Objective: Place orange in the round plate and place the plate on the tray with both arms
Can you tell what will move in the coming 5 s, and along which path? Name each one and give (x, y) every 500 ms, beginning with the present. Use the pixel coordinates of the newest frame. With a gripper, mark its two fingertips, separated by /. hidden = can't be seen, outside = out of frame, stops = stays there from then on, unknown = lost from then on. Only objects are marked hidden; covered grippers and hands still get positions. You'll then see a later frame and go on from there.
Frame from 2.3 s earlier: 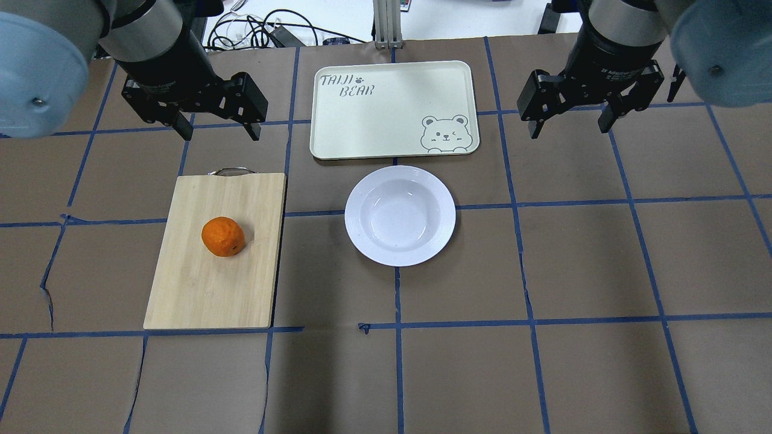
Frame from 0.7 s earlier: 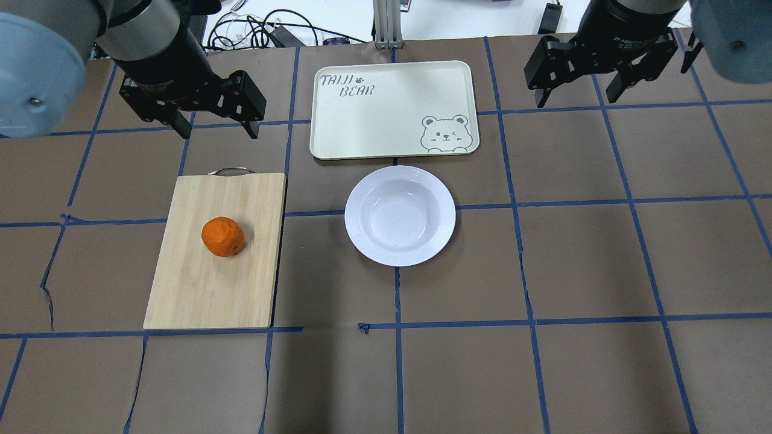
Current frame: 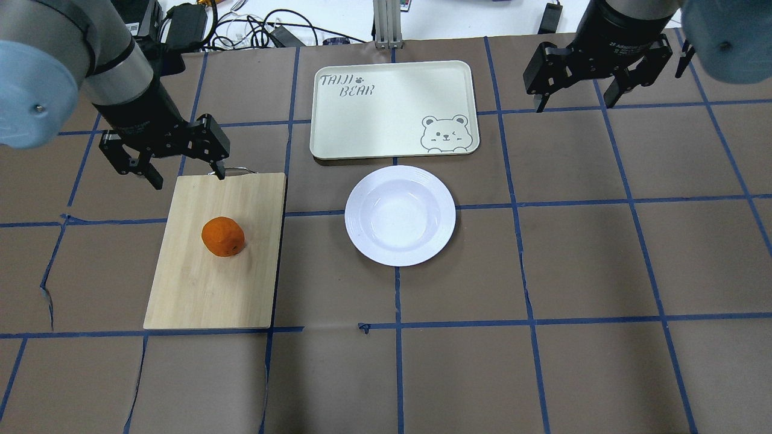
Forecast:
orange: (223, 236) (223, 236) (223, 236) (226, 234) (262, 215) (331, 198) (376, 206) (390, 215) stops
robot's left gripper: (163, 181)/(220, 171) (172, 225)/(220, 211) (196, 237)/(237, 223) (206, 236)/(243, 224) (226, 212)/(258, 203) (308, 196)/(338, 181) (364, 206)/(393, 191) (369, 214)/(404, 198) (350, 179)/(393, 162) (262, 174)/(320, 162) (207, 166)/(270, 160)
robot's right gripper: (539, 107)/(604, 103) (539, 110)/(603, 107) (540, 111)/(603, 107) (539, 111)/(603, 108) (539, 112)/(603, 109) (540, 114)/(603, 110) (540, 116)/(603, 112) (539, 118)/(602, 114) (517, 108)/(574, 111) (481, 123)/(528, 135) (457, 168)/(492, 184)

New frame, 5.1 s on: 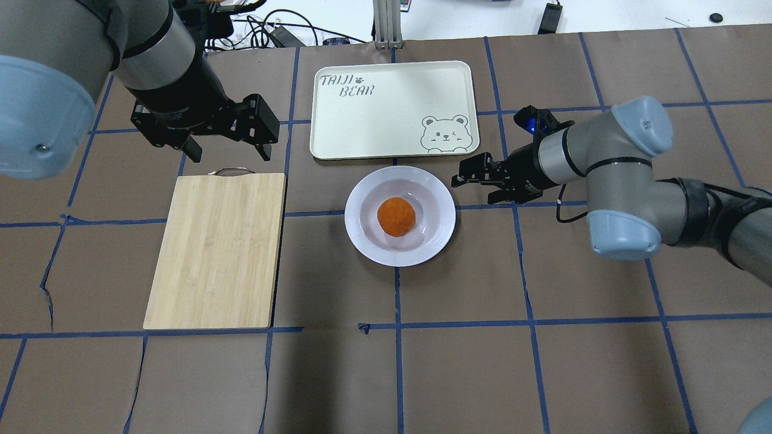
orange: (396, 217) (396, 217) (396, 217) (396, 217) (396, 217) (391, 217) (385, 217) (375, 224) (375, 195) (375, 165) (382, 93)
white round plate: (401, 216) (401, 216) (401, 216) (401, 216) (401, 216) (397, 215) (393, 214) (392, 213) (394, 189) (396, 162) (404, 89)
robot's right gripper: (455, 179)/(489, 195) (445, 194)/(472, 211) (441, 205)/(467, 219) (438, 210)/(463, 224) (433, 214)/(457, 227) (420, 220)/(444, 232) (420, 224)/(434, 231) (425, 224)/(428, 225) (426, 213)/(428, 216) (426, 174)/(428, 177) (433, 103)/(435, 107)

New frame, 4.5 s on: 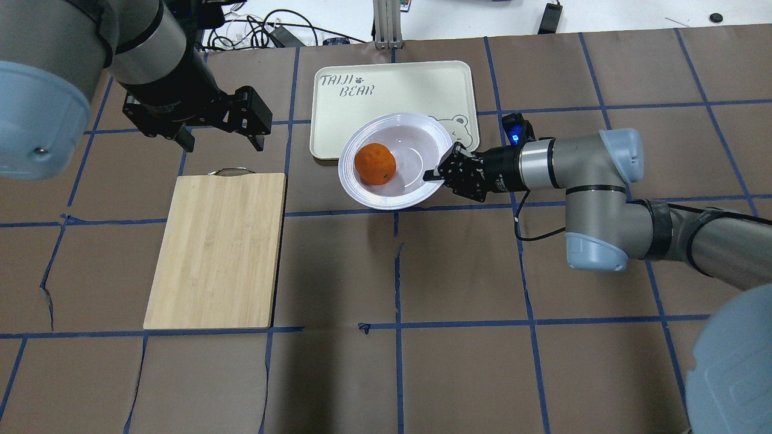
orange: (375, 164) (382, 91) (385, 68) (386, 76) (378, 94) (370, 112) (390, 115) (392, 117) (387, 117) (382, 115) (376, 113)
white round plate: (396, 160) (405, 87) (407, 66) (405, 76) (398, 91) (391, 106) stops
robot's left gripper: (195, 146)/(257, 143) (195, 146)/(257, 143) (195, 146)/(258, 143) (195, 148)/(258, 145) (195, 148)/(258, 145) (195, 148)/(258, 145) (195, 148)/(258, 145) (196, 149)/(259, 146) (202, 143)/(263, 140) (243, 113)/(294, 110) (291, 96)/(335, 95)
robot's right gripper: (426, 171)/(428, 174) (434, 99)/(436, 103) (434, 79)/(436, 82) (428, 91)/(430, 95) (416, 107)/(418, 111) (415, 107)/(421, 117) (433, 56)/(454, 88) (473, 44)/(509, 69) (488, 76)/(545, 87) (505, 99)/(568, 103) (506, 93)/(570, 92)

